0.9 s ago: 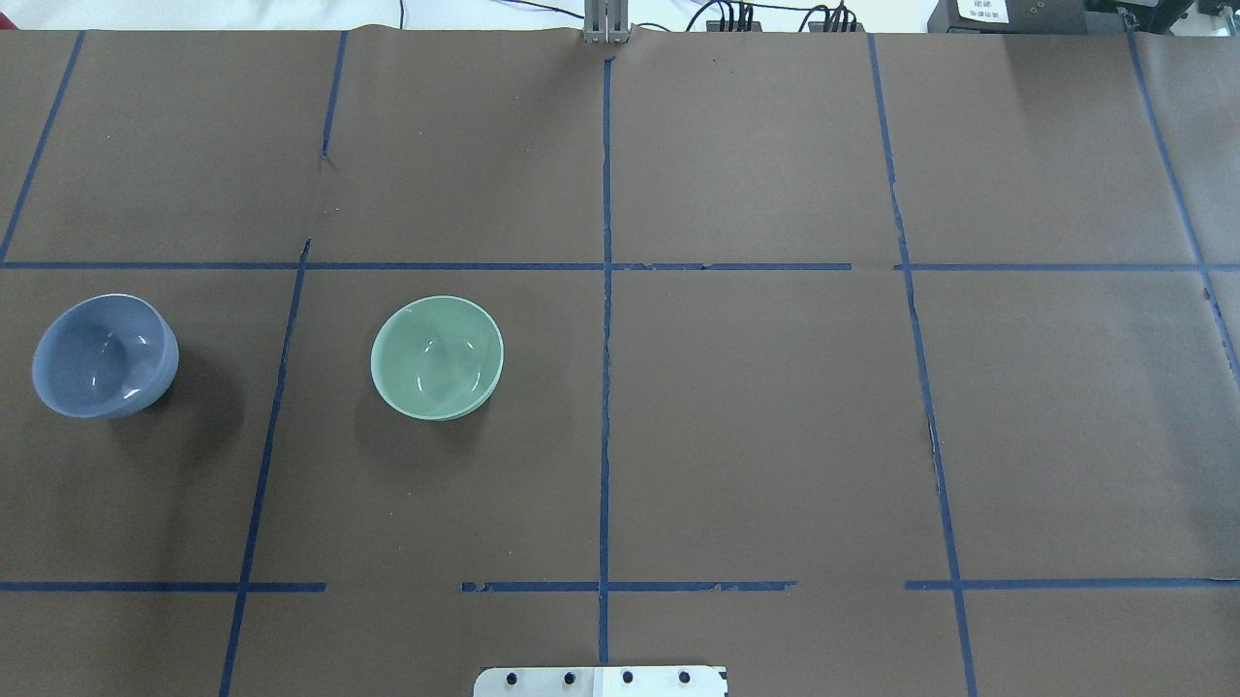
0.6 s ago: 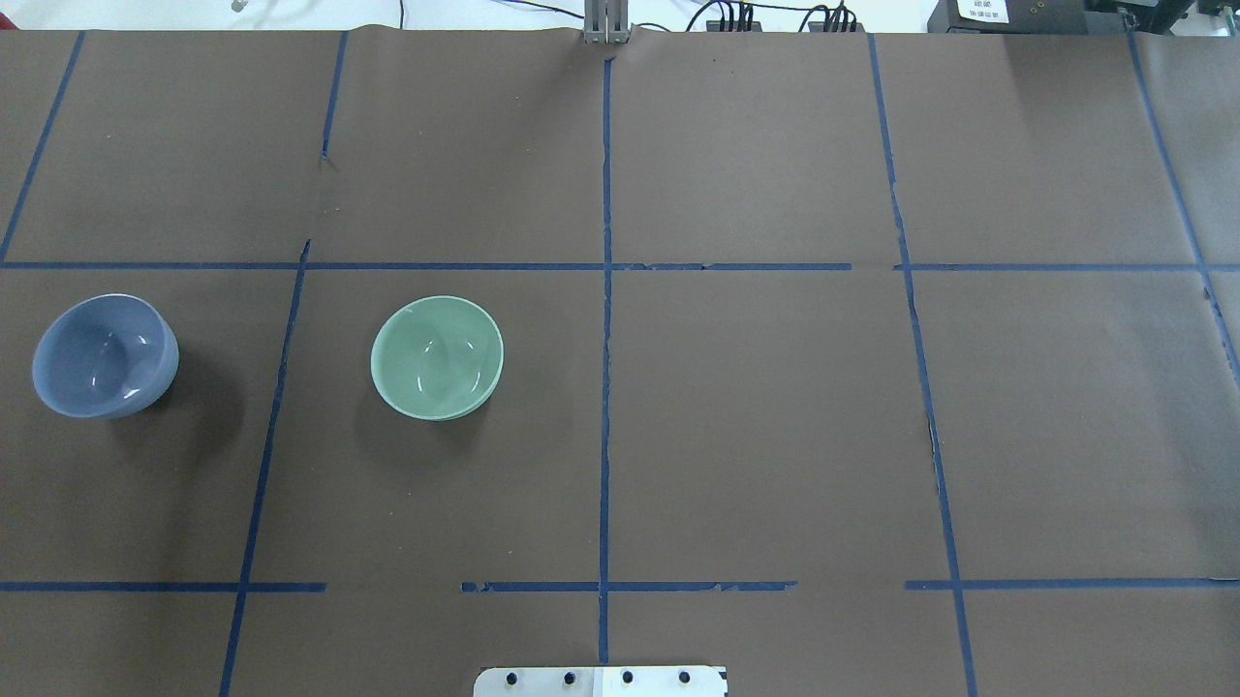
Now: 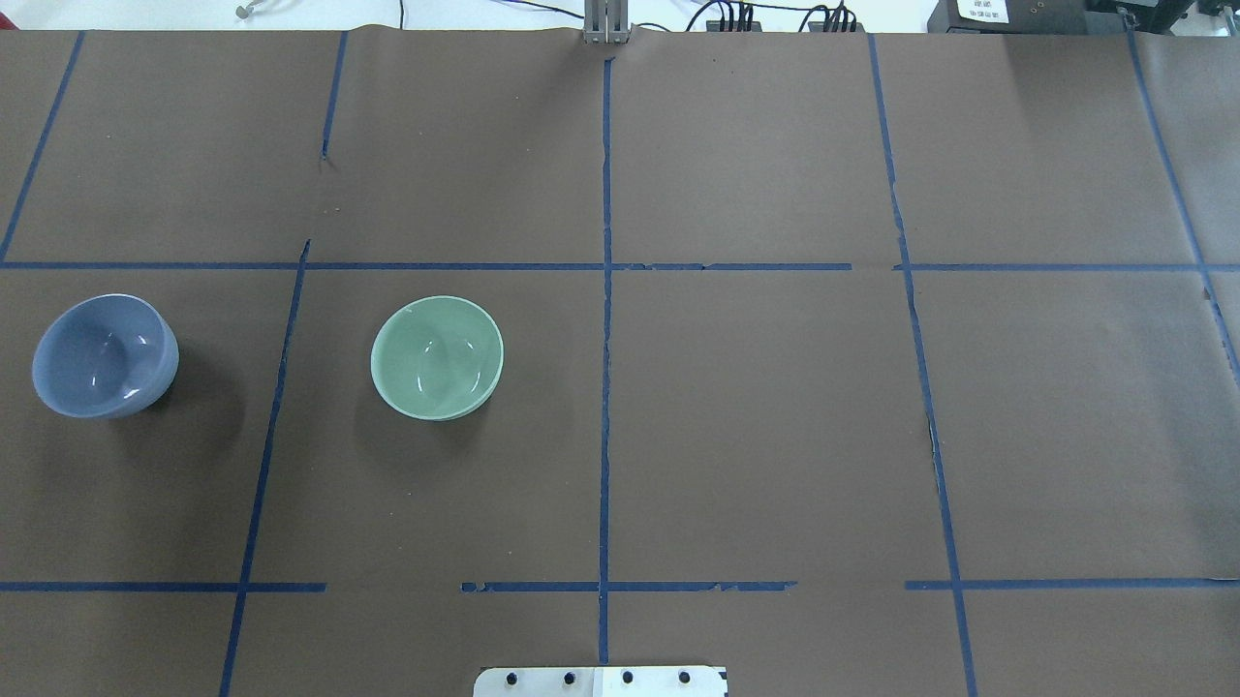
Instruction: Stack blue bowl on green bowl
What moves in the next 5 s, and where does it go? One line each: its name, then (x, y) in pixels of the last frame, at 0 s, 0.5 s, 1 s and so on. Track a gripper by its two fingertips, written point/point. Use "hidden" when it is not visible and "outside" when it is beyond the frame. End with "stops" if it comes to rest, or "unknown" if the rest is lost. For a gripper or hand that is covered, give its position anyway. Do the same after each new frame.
blue bowl: (107, 356) (107, 356) (107, 356) (107, 357) (107, 361) (61, 309) (8, 229) (69, 202) (259, 252) (381, 294) (403, 317)
robot's left gripper: outside outside (5, 330)/(75, 330) (31, 351)/(97, 354) (65, 356)/(69, 356) (20, 341)/(23, 341) outside outside (196, 275)/(200, 274) (326, 319)/(330, 317) (349, 340)/(353, 339)

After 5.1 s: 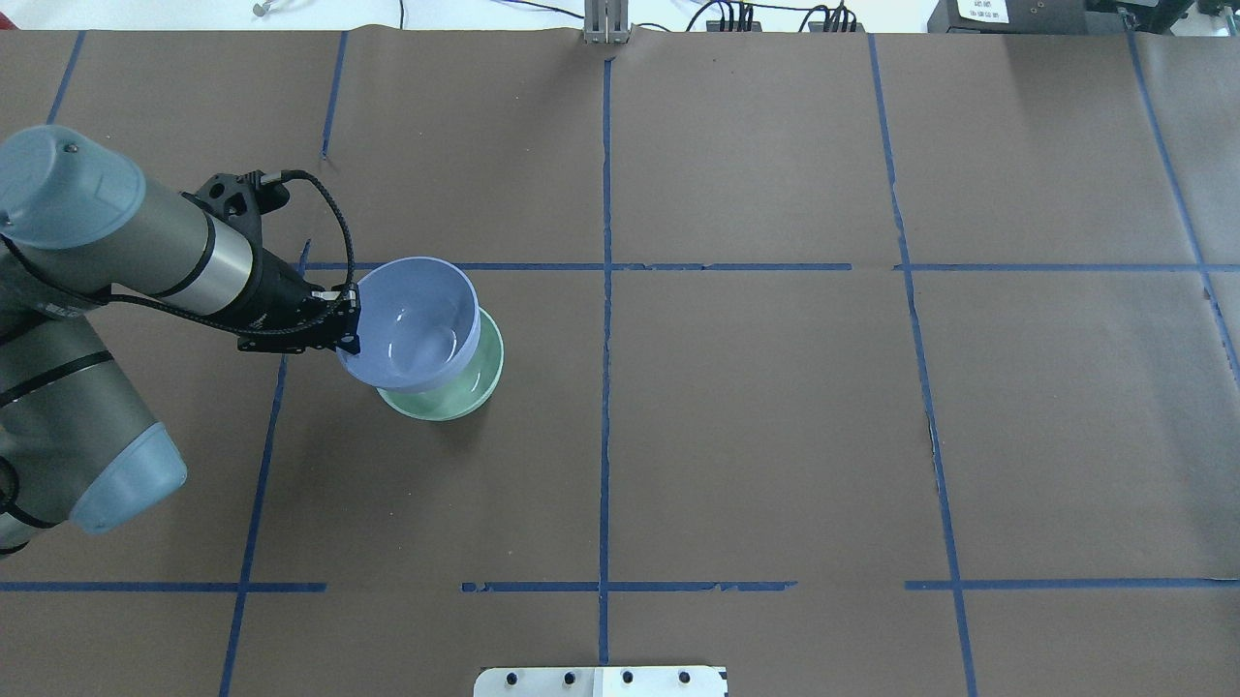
blue bowl: (409, 323) (419, 341) (424, 346) (430, 350) stops
robot's left gripper: (352, 346)/(356, 344) (362, 361)/(366, 360) (346, 369)/(387, 358) (317, 349)/(389, 332) (152, 199)/(232, 199) outside/(5, 165) outside outside outside stops

